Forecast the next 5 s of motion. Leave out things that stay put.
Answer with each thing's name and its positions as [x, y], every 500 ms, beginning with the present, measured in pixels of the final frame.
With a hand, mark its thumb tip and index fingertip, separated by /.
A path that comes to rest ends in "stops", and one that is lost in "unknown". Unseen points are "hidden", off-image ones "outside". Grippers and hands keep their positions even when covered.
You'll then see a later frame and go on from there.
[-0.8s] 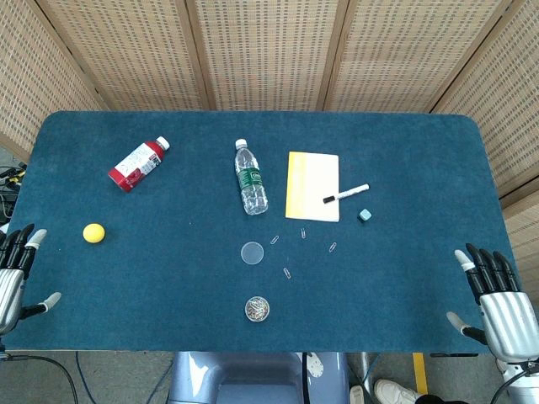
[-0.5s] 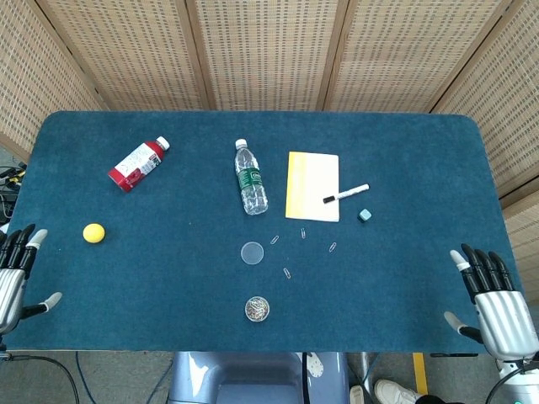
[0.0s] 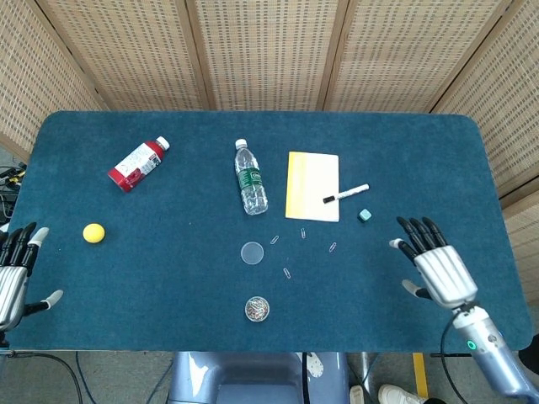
right robot hand: [404, 282]/[392, 243] [366, 269]/[353, 243] [335, 257]/[324, 242] [335, 252]/[327, 241] [331, 250]/[324, 241] [332, 250]/[325, 243] [332, 250]/[328, 245] [332, 247]/[328, 242] [312, 263]/[305, 256] [277, 293]/[267, 285] [258, 301]/[248, 295]

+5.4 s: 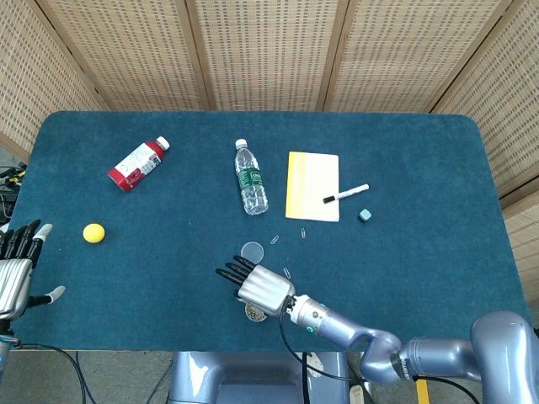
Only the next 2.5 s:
right robot hand: [246, 304]/[237, 297] [239, 310]/[229, 304] [242, 309]/[231, 303] [245, 306]/[233, 298] [289, 278]/[264, 252] [366, 269]/[348, 221]

